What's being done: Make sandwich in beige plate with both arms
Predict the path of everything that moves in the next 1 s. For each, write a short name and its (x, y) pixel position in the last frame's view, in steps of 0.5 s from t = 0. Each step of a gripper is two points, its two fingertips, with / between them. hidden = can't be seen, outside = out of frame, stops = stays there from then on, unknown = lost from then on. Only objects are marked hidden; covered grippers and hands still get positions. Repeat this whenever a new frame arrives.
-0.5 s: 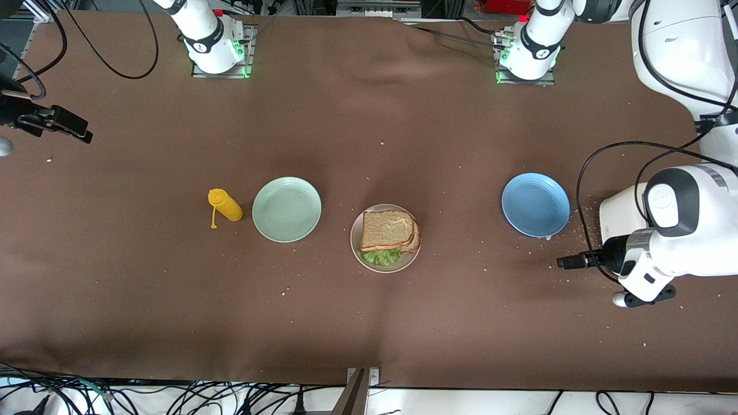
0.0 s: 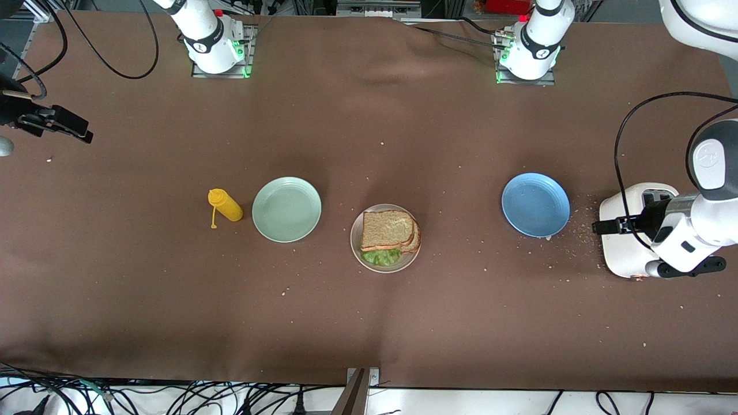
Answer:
robot's left gripper: (595, 227)/(632, 222) (607, 197)/(650, 196) (615, 161)/(660, 162)

